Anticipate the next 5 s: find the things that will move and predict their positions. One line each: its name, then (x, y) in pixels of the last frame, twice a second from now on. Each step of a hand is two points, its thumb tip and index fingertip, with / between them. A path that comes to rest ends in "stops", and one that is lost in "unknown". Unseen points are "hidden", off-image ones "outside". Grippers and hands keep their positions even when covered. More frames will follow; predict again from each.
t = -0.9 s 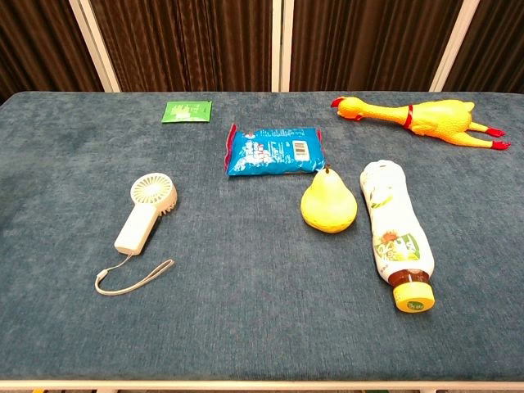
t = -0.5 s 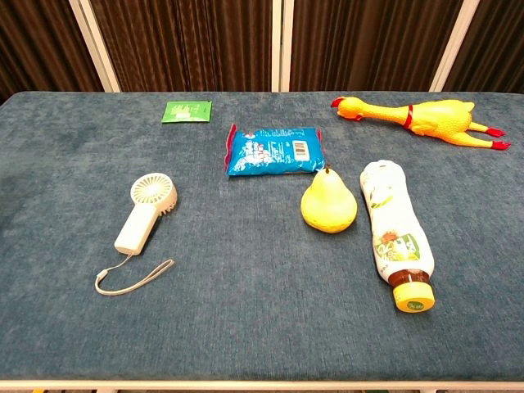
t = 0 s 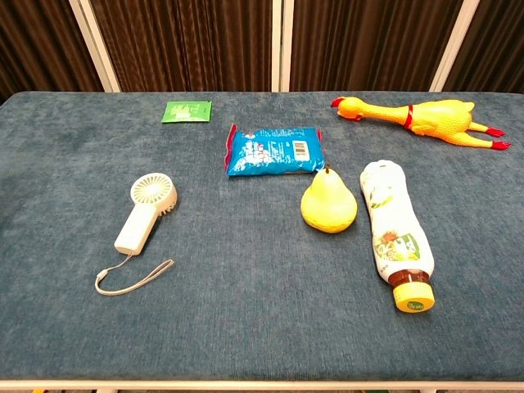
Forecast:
left robot hand: outside outside outside outside (86, 251)/(129, 208) (95, 246)/(138, 205) (98, 246)/(140, 205) (98, 249)/(141, 207) (100, 253)/(144, 210) (97, 251)/(140, 209) (81, 204)/(125, 156)

